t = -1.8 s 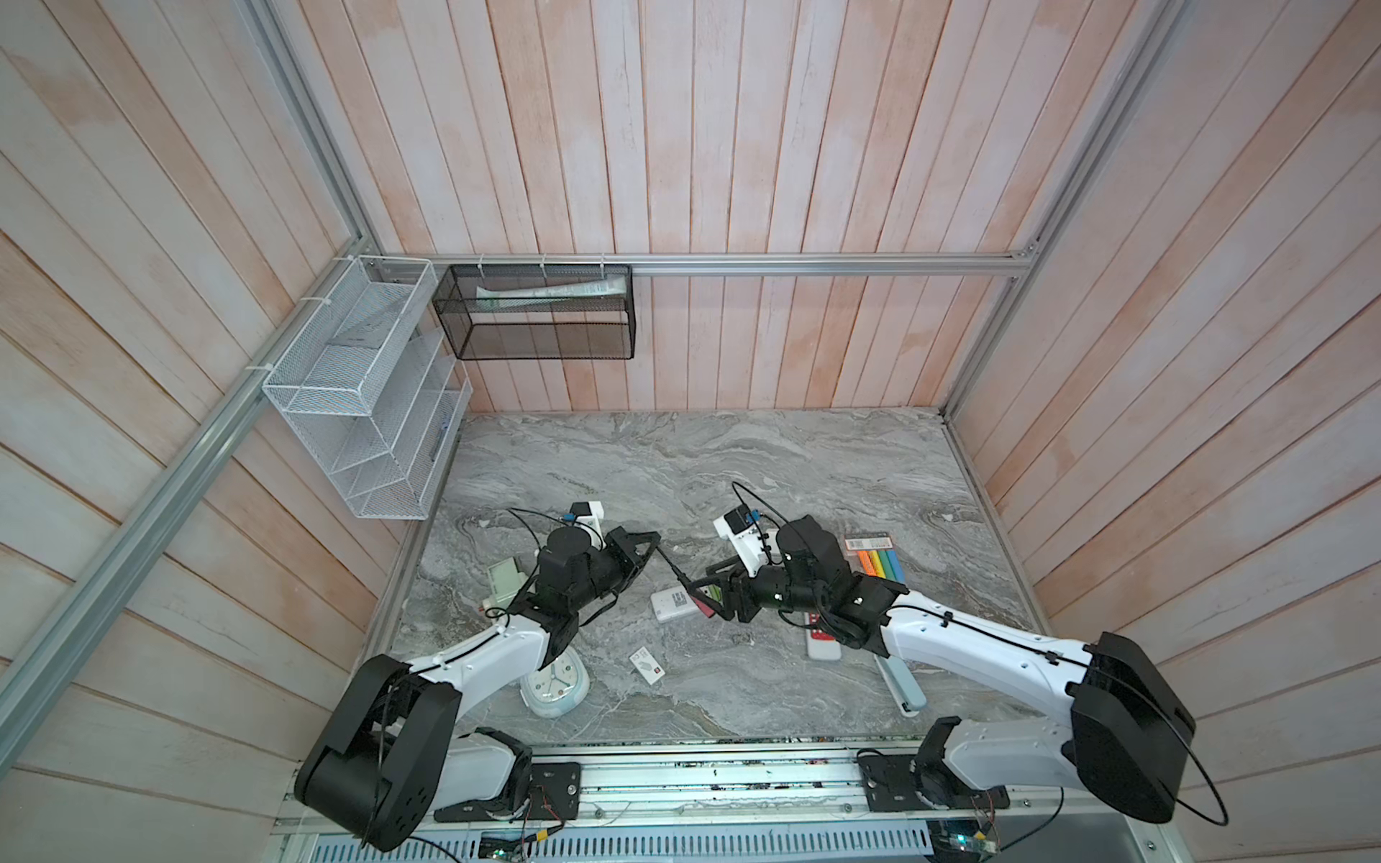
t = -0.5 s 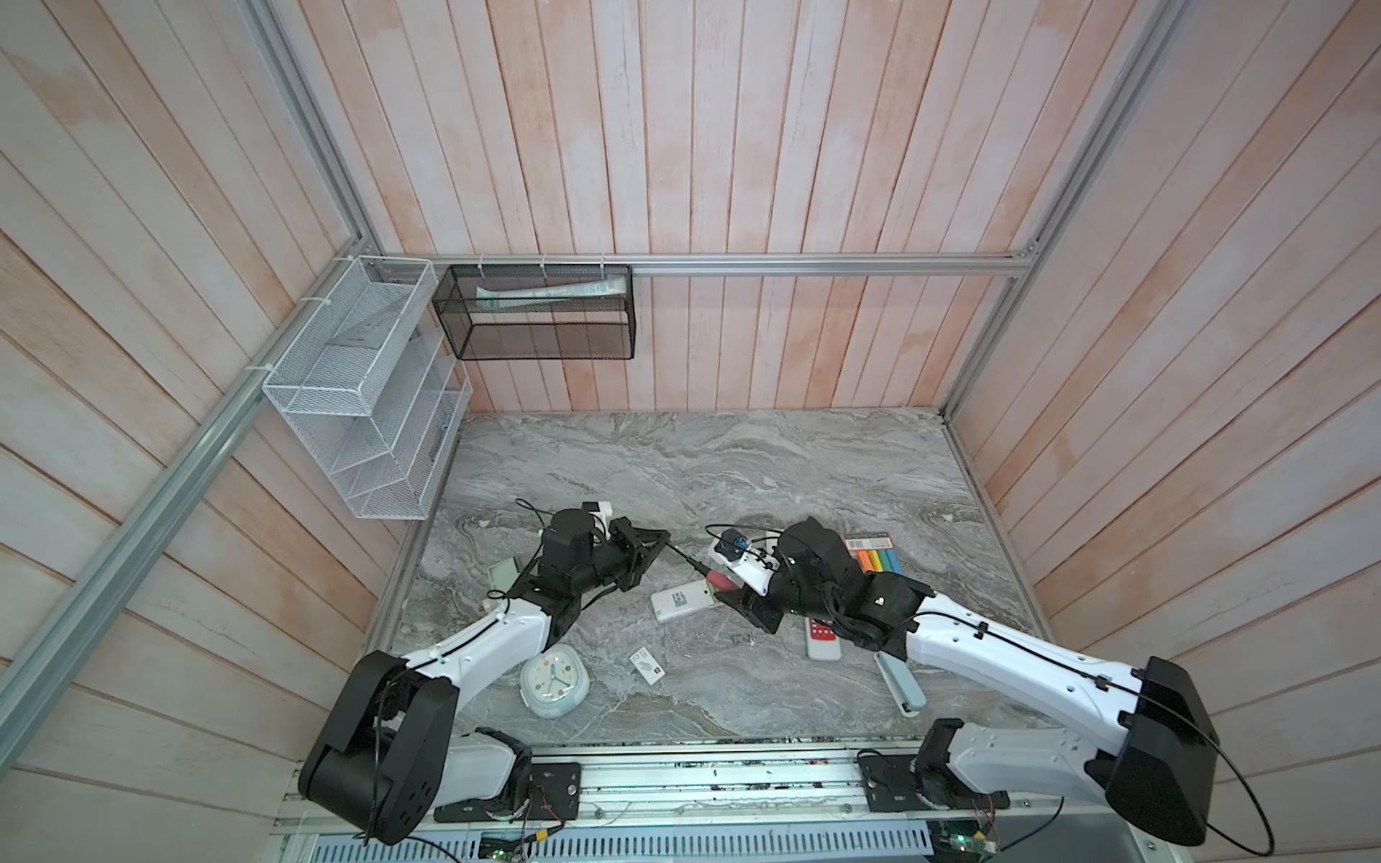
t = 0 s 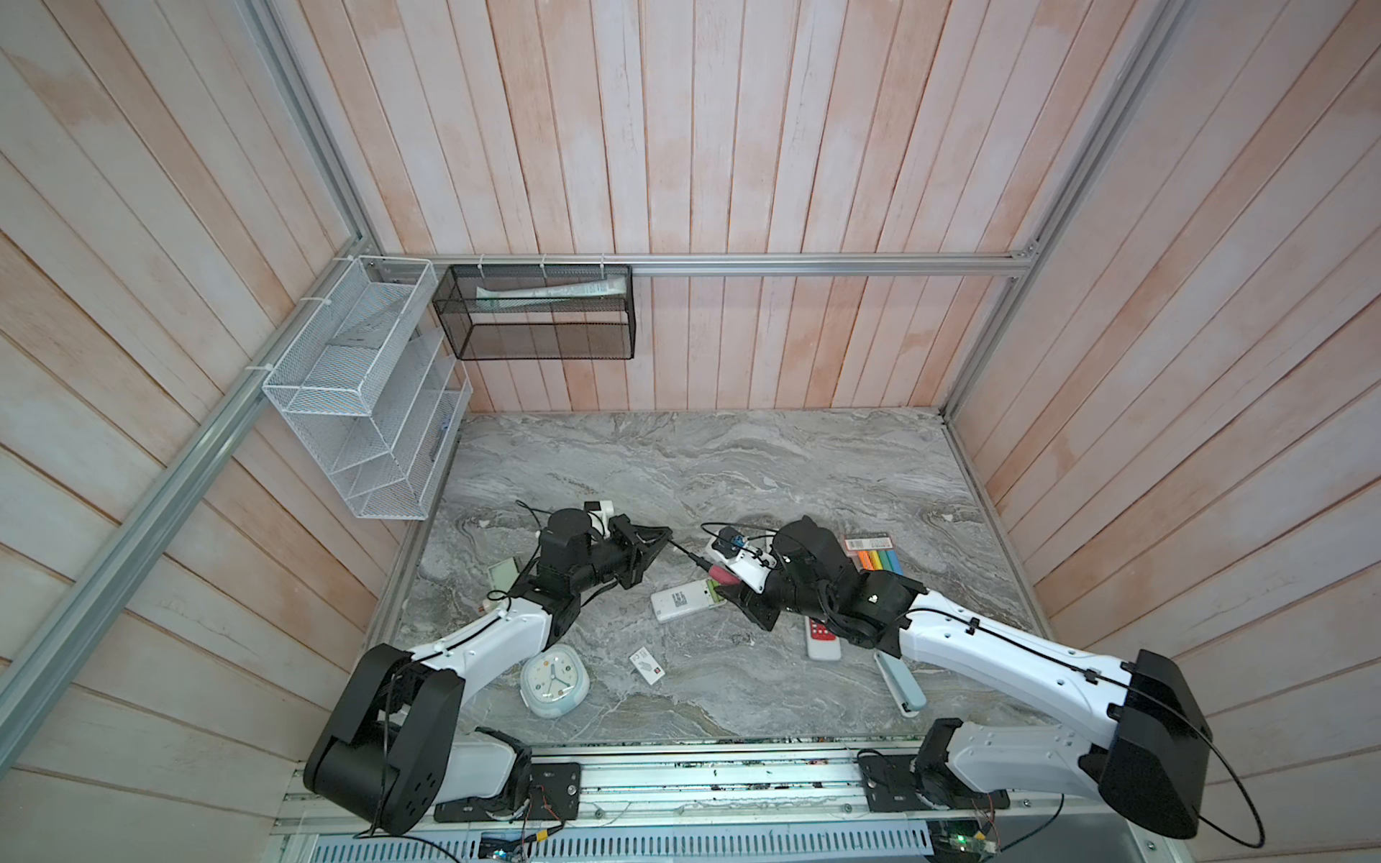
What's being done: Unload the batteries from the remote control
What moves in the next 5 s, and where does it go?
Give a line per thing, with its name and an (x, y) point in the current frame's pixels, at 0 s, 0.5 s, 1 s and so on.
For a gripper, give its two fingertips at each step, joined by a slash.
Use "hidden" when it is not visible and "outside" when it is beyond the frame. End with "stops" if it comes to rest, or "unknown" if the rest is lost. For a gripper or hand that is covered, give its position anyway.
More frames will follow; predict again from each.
red-handled screwdriver: (701, 563) (703, 561) (703, 557) (729, 553) (753, 561) (755, 568) (753, 572) (753, 579) (746, 596) (737, 608) (734, 612)
left gripper: (671, 531)/(667, 539) (673, 529)/(669, 537) (675, 521)/(663, 555) (682, 516)/(665, 542) (677, 553)/(670, 586) (675, 592)/(684, 611) (673, 597)/(686, 623) (671, 593)/(683, 619) stops
right gripper: (723, 570)/(714, 589) (727, 568)/(718, 581) (729, 565)/(722, 578) (752, 566)/(744, 576) (775, 572)/(766, 583) (777, 578)/(768, 589) (775, 583)/(764, 594) (774, 590)/(766, 601) (770, 603)/(761, 613) (759, 613)/(751, 622) (755, 616)/(747, 626)

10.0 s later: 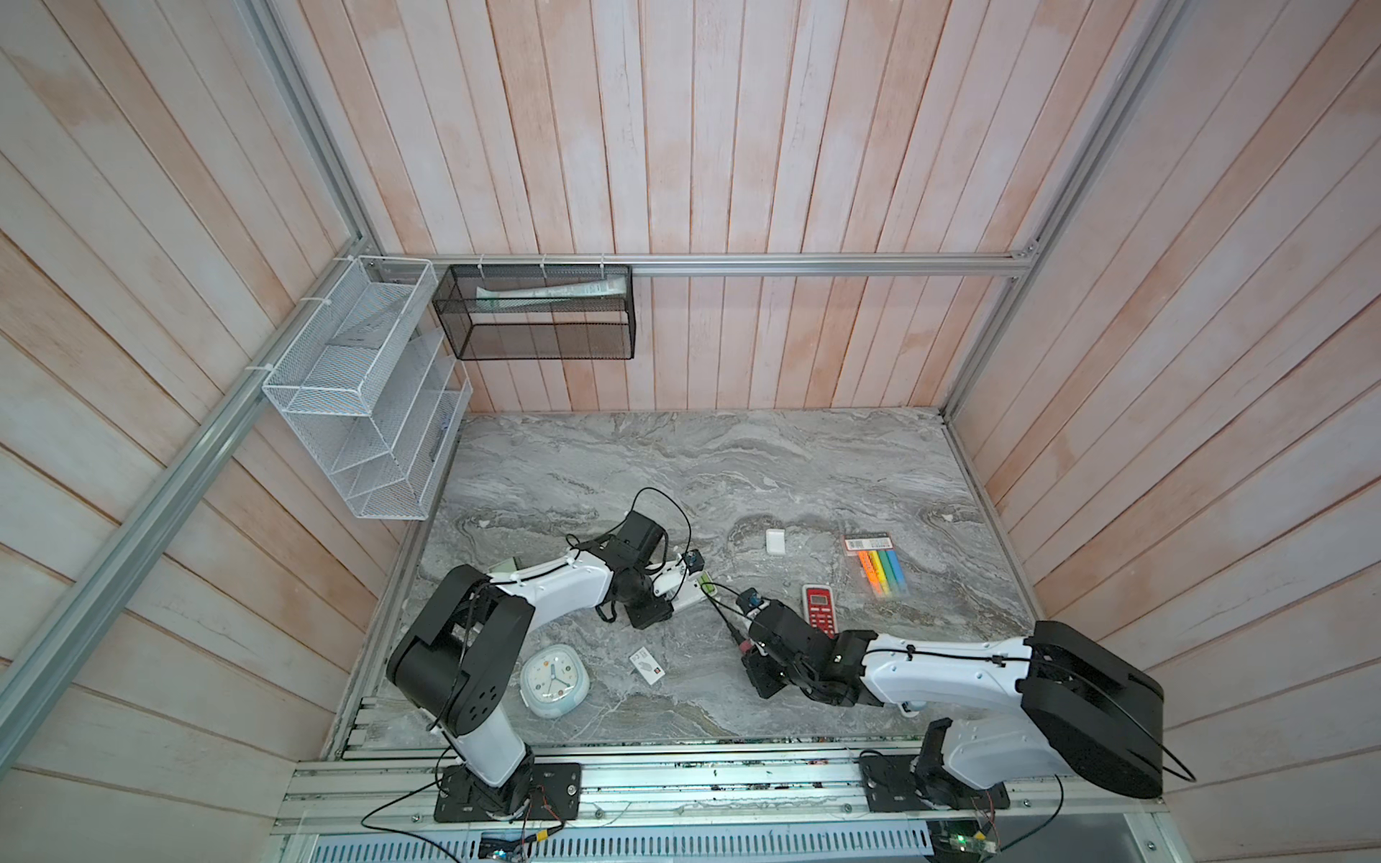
red-handled screwdriver: (732, 624) (729, 617) (730, 613) (735, 612) (725, 602) (721, 607) (721, 611) (722, 608) (724, 604) (728, 594) (752, 583)
white remote control: (682, 595) (680, 593) (678, 593) (678, 593) (678, 591) (678, 591) (680, 591) (684, 590) (685, 588) (668, 581) (634, 567)
left gripper: (660, 591)/(671, 615) (660, 591)/(671, 615) (660, 591)/(671, 615) (660, 591)/(671, 615) (660, 589)/(674, 610) (663, 589)/(678, 608) (665, 589)/(680, 608) (668, 589)/(684, 608) (670, 588)/(688, 608) (655, 582)/(674, 600) (622, 568)/(643, 583)
right gripper: (751, 641)/(740, 649) (747, 636)/(736, 645) (747, 632)/(734, 639) (752, 631)/(740, 638) (744, 619)/(733, 628) (740, 624)/(729, 632) (738, 625)/(729, 634) (737, 621)/(727, 630) (737, 617)/(726, 626) (742, 609)/(731, 617) (766, 601)/(754, 608)

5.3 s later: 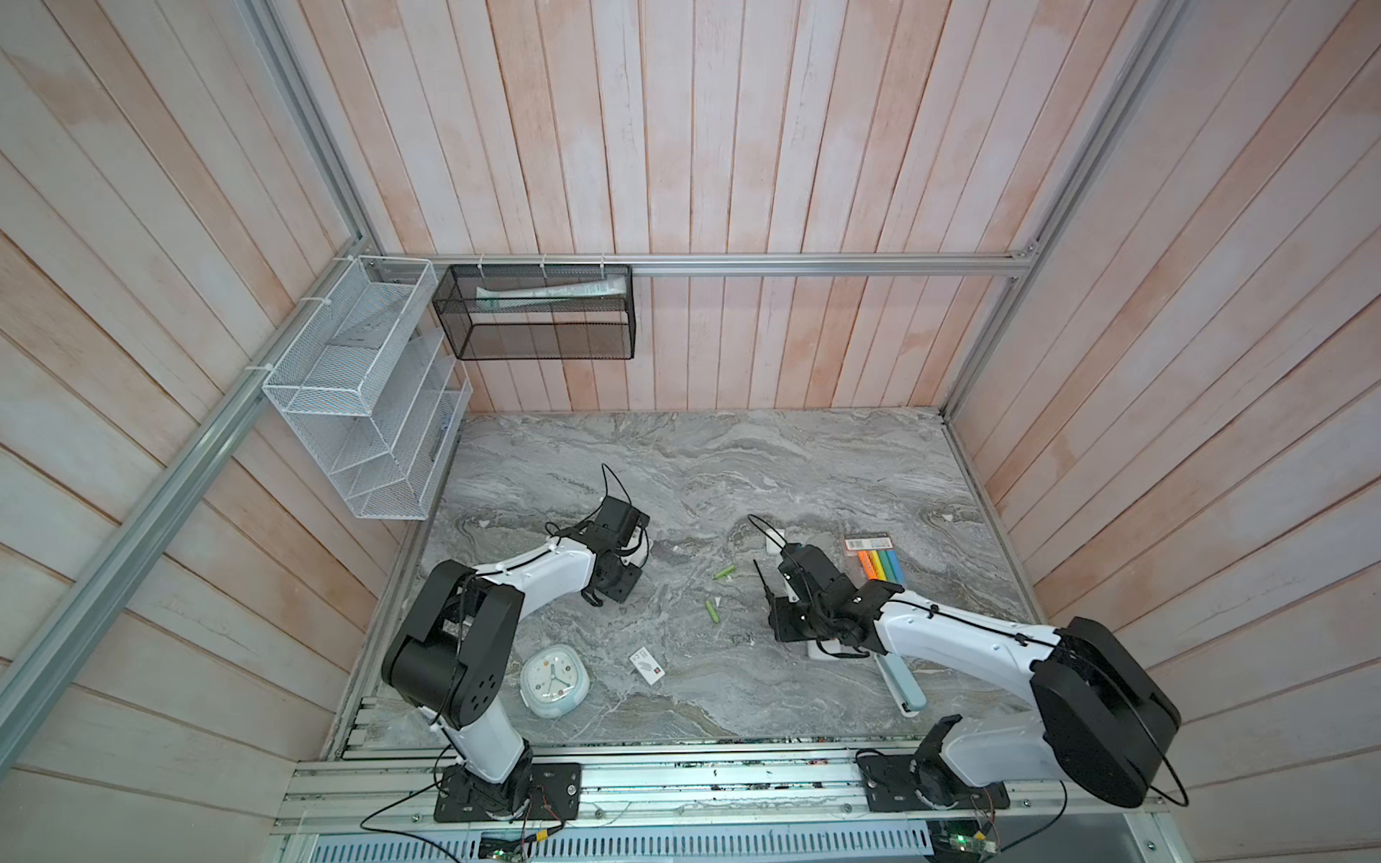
red-handled screwdriver: (768, 593) (772, 581) (762, 565) (751, 550) stops
red and white remote control: (820, 621) (820, 621) (820, 621) (820, 621) (820, 621) (820, 621) (820, 621) (820, 621) hidden hidden (797, 600)
left gripper: (615, 563)/(637, 578) (612, 559)/(643, 576) (619, 549)/(646, 567) (642, 534)/(646, 564) (659, 530)/(654, 568) (666, 530)/(661, 570) (668, 529)/(663, 570) (669, 529)/(665, 570) (670, 530)/(666, 571) (671, 531)/(667, 572) (683, 535)/(675, 573)
right gripper: (781, 611)/(768, 617) (785, 598)/(772, 603) (775, 579)/(762, 585) (764, 563)/(749, 570) (764, 560)/(747, 569) (777, 555)/(756, 564) (811, 571)/(784, 575) (835, 608)/(803, 608) (834, 625)/(799, 625) (830, 633)/(798, 634) (814, 618)/(784, 622)

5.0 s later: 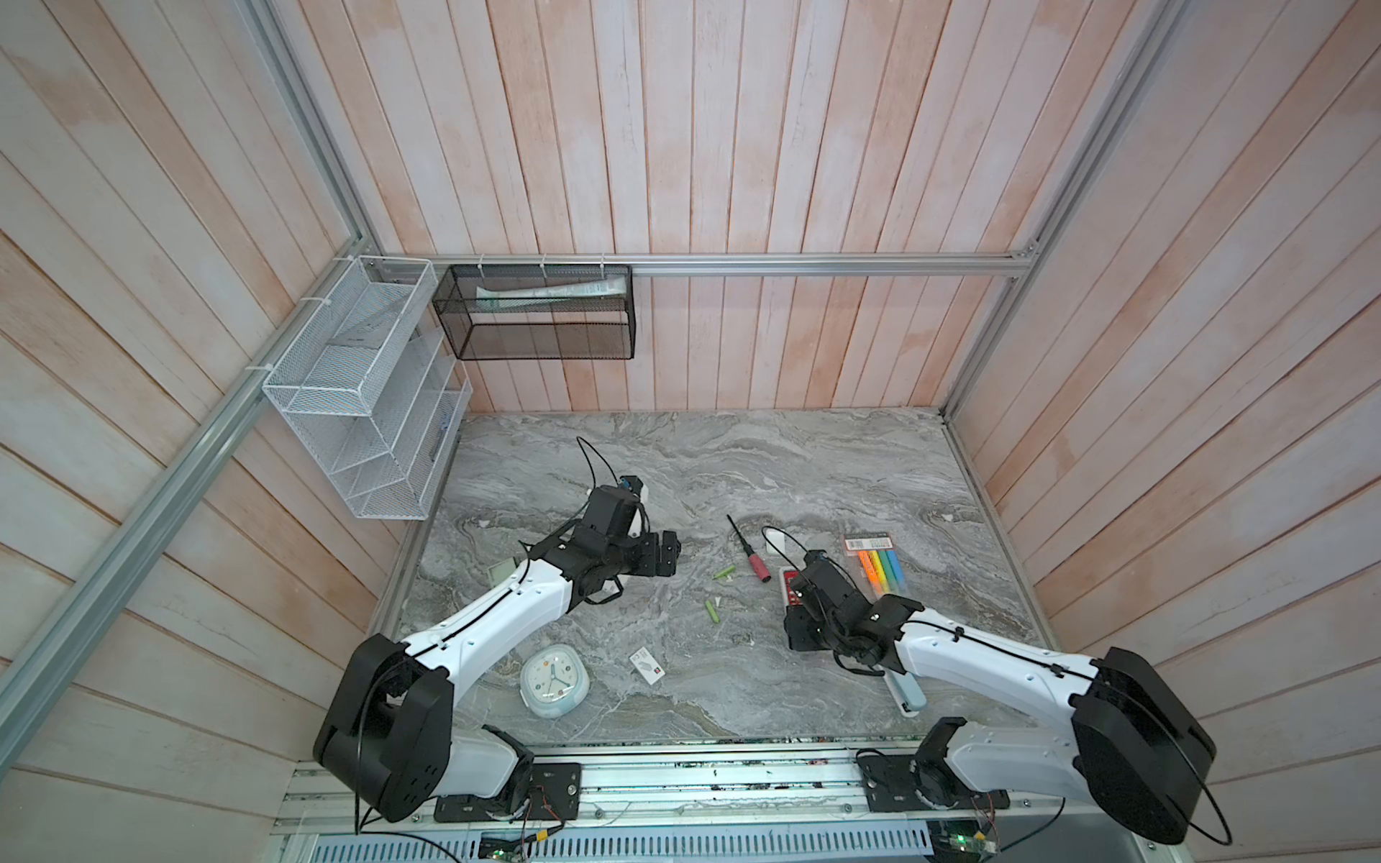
red and white remote control: (798, 602) (773, 578) (763, 570) (755, 563) (755, 561) (753, 559) (737, 545) stops
left gripper: (680, 535)/(673, 574) (721, 529)/(701, 559) (738, 536)/(725, 563) (751, 542)/(743, 560) (753, 544)/(746, 555) (751, 542)/(745, 552) (723, 525)/(724, 538) stops
right gripper: (816, 619)/(785, 624) (792, 598)/(762, 604) (782, 590)/(751, 596) (773, 583)/(742, 589) (773, 583)/(742, 589) (781, 576)/(734, 587) (775, 568)/(736, 577) (762, 557)/(714, 591) (744, 544)/(710, 578) (742, 544)/(714, 567) (740, 546)/(719, 562)

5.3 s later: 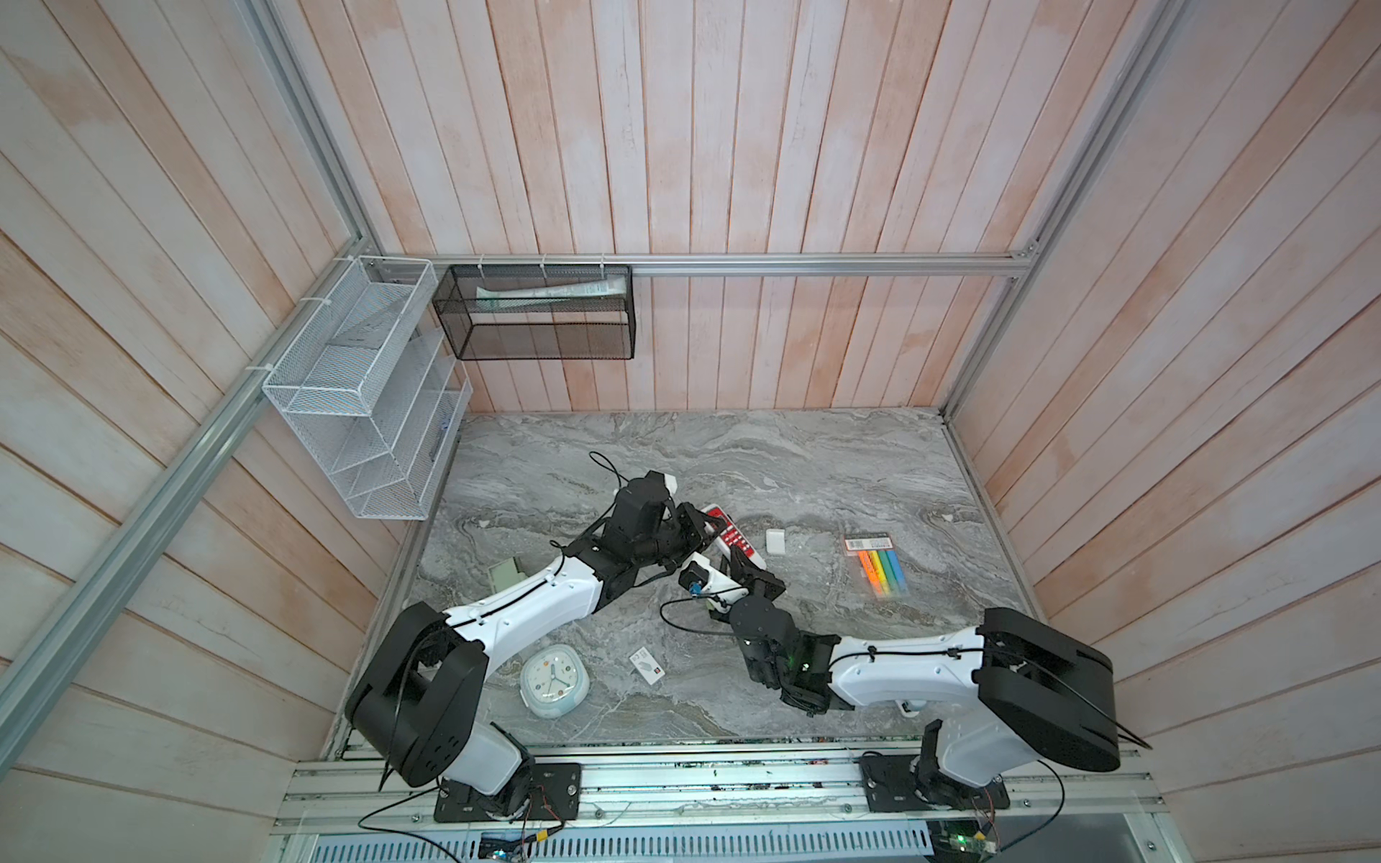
red and white remote control: (732, 537) (736, 542) (746, 548) (742, 545) (733, 560) (724, 565) (719, 569) (712, 570) stops
left gripper: (716, 520)/(716, 531) (729, 519)/(712, 542) (725, 507)/(702, 540) (685, 486)/(668, 521) (665, 515)/(674, 552) (668, 540)/(685, 581) (686, 534)/(690, 579) (692, 545)/(696, 583) (694, 556)/(697, 583) stops
right gripper: (738, 548)/(723, 559) (743, 552)/(728, 563) (755, 557)/(740, 569) (761, 553)/(746, 568) (749, 560)/(734, 575) (739, 563)/(724, 578) (734, 567)/(721, 582) (727, 567)/(715, 583) stops

